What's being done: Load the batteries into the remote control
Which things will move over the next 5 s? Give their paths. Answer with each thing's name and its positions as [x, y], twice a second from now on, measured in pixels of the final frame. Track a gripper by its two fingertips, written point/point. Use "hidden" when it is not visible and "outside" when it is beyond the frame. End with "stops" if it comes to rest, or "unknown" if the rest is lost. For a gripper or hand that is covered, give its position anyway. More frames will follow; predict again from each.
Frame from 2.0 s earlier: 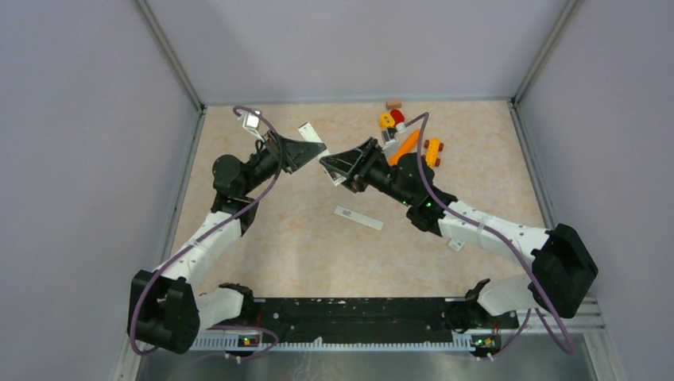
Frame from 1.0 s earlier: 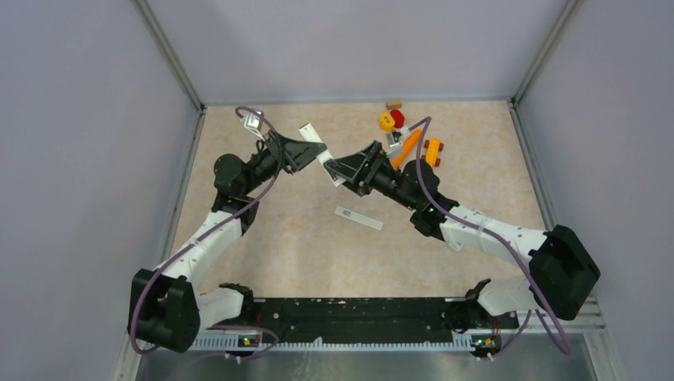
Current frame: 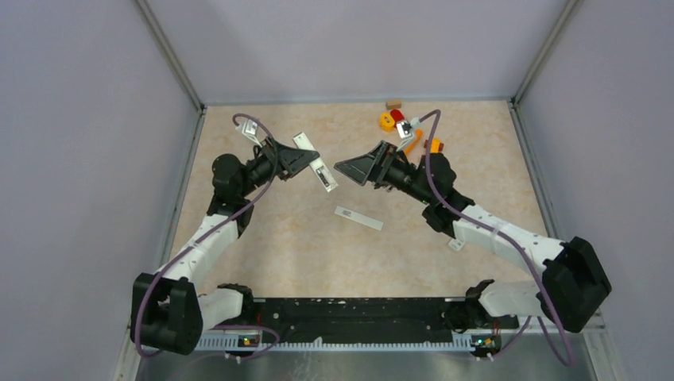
white remote control body: [315, 162] [309, 185] [310, 194] [311, 191] [312, 187] [311, 188] [311, 188] [310, 190] [310, 191] [307, 188] [306, 186]
small dark battery: [391, 188] [391, 188] hidden [391, 188] hidden hidden [401, 202] [406, 212] [408, 219] [406, 218] hidden
robot's left gripper: [316, 154]/[317, 152] [309, 177]/[312, 176] [310, 185]/[313, 184] [312, 182]/[314, 181] [313, 180]/[315, 179] [313, 180]/[315, 179] [313, 180]/[315, 180] [312, 181]/[314, 181] [312, 183]/[314, 182] [309, 179]/[312, 178] [308, 179]/[310, 177]
robot's right gripper: [336, 164]/[348, 164] [380, 166]/[406, 168] [395, 191]/[414, 194] [391, 183]/[403, 186] [389, 182]/[401, 185] [392, 182]/[398, 184] [397, 186]/[398, 186] [419, 215]/[420, 215] [407, 211]/[411, 218] [399, 183]/[412, 184] [404, 212]/[410, 201]

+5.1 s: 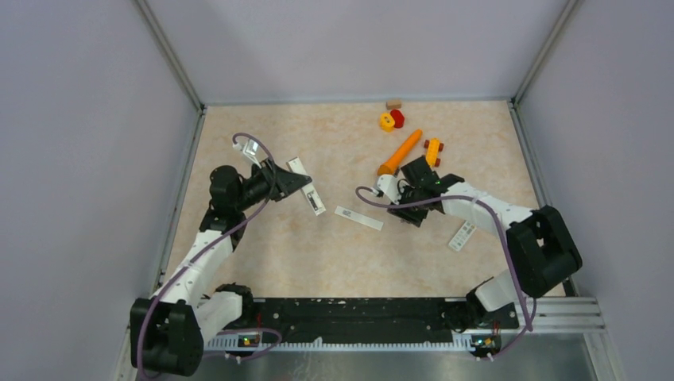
white remote control body: [306, 186] [306, 185] [306, 185] [309, 183] [320, 182] [320, 181] [319, 179] [320, 180] [320, 179] [320, 176] [318, 171]
small dark battery: hidden hidden hidden hidden [349, 204] [337, 194] [332, 194] [330, 195] hidden [331, 189] [329, 183]
robot's left gripper: [307, 179]/[310, 177] [307, 178]/[309, 177] [306, 178]/[309, 176] [308, 176]/[310, 174] [321, 176]/[323, 173] [321, 174]/[323, 171] [322, 173]/[323, 170] [323, 174]/[324, 170] [323, 173]/[323, 170] [323, 170]/[323, 166] [321, 165]/[319, 160]
robot's right gripper: [407, 220]/[412, 209] [407, 222]/[409, 214] [405, 218]/[405, 217] [372, 173]/[373, 172] [348, 201]/[350, 200] [333, 189]/[335, 189] [333, 197]/[335, 196] [330, 197]/[334, 195] [324, 192]/[335, 188] [327, 178]/[345, 173] [335, 180]/[348, 180]

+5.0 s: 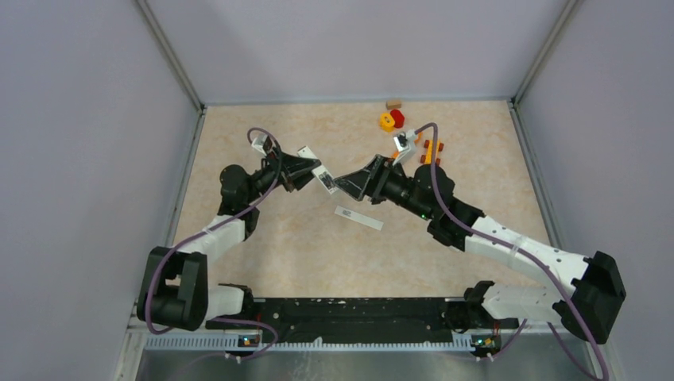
white remote control body: [318, 170] [315, 168] [314, 168] [312, 167] [312, 167] [314, 169] [311, 170] [307, 170] [302, 171] [300, 174] [305, 184]
robot's left gripper: [321, 165]/[319, 160] [318, 163]/[315, 157] [317, 162]/[314, 156] [315, 160]/[313, 154] [316, 160]/[314, 156] [316, 163]/[317, 160] [316, 164]/[316, 162] [308, 163]/[310, 160] [304, 165]/[305, 161] [303, 172]/[305, 168] [296, 180]/[305, 164]
robot's right gripper: [335, 180]/[347, 180] [331, 176]/[341, 177] [327, 178]/[336, 180] [327, 173]/[333, 176] [321, 173]/[333, 179] [322, 181]/[329, 182] [321, 184]/[327, 185] [310, 179]/[326, 169] [308, 197]/[315, 190] [304, 194]/[315, 181] [309, 190]/[315, 183]

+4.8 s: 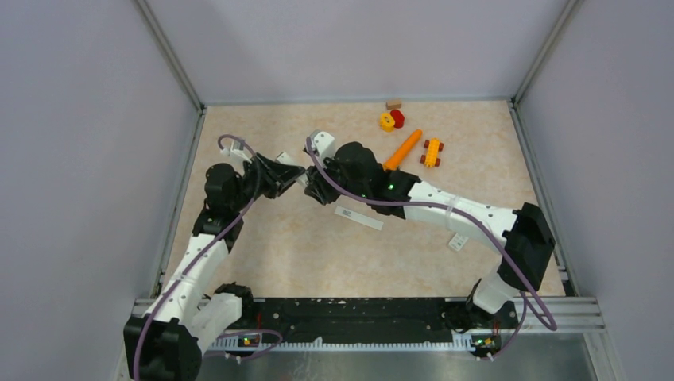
white remote control body: [299, 176] [318, 203] [338, 235] [344, 243] stops
robot's left gripper: [301, 172]/[304, 168] [269, 186]/[283, 168] [266, 189]/[282, 171] [267, 188]/[283, 171] [267, 188]/[283, 171] [278, 193]/[291, 176] [282, 196]/[294, 179] [284, 197]/[296, 180] [291, 206]/[301, 191] [309, 213]/[318, 201] [318, 211]/[324, 203]
robot's right gripper: [306, 190]/[312, 183] [326, 213]/[331, 206] [347, 242]/[350, 234] [353, 251]/[356, 243] [351, 251]/[356, 236] [339, 208]/[349, 196] [342, 218]/[351, 205] [344, 222]/[350, 209] [345, 218]/[349, 211] [347, 218]/[350, 212] [341, 214]/[344, 208]

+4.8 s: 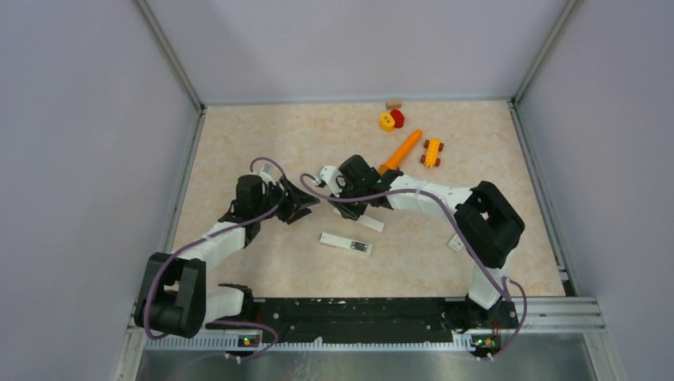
long white battery cover: [359, 219] [354, 221] [351, 222] [350, 219] [344, 208] [338, 197] [338, 194] [341, 211] [341, 225] [344, 236] [344, 236]
robot's left gripper: [312, 209]/[319, 200] [324, 211]/[331, 202] [331, 207]/[333, 204] [332, 207]/[332, 207] [323, 192]/[323, 192] [314, 182]/[314, 182] [314, 180]/[314, 180] [301, 193]/[311, 180] [303, 232]/[313, 223] [309, 236]/[317, 229] [311, 237]/[318, 230]
robot's right gripper: [344, 215]/[347, 208] [338, 217]/[341, 210] [336, 218]/[339, 211] [334, 218]/[343, 203] [361, 200]/[381, 200] [361, 195]/[371, 203] [359, 194]/[360, 195] [360, 201]/[360, 201] [352, 224]/[352, 224] [355, 233]/[355, 233] [356, 235]/[357, 236]

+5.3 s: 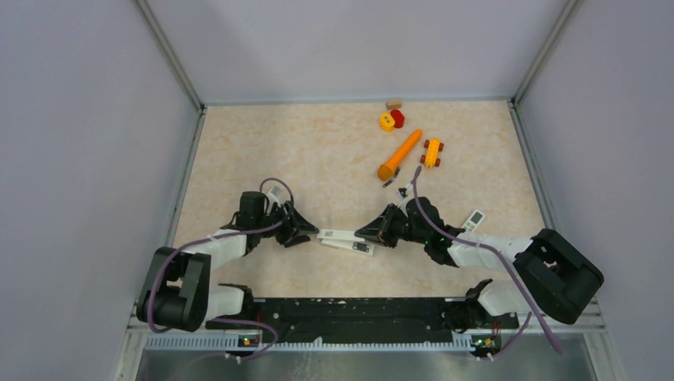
robot's left gripper: [311, 237]/[318, 230] [313, 240]/[320, 233] [315, 240]/[322, 233] [318, 236]/[324, 232] [319, 238]/[327, 234] [320, 240]/[328, 236] [323, 239]/[329, 236] stops
robot's right gripper: [356, 233]/[357, 233] [360, 238]/[360, 239] [364, 239]/[364, 239] [367, 241]/[367, 241] [366, 242]/[367, 242] [368, 242]/[368, 242] [368, 242]/[369, 242] [375, 245]/[385, 249] [378, 248]/[382, 250] [377, 248]/[379, 249] [374, 249]/[375, 249]

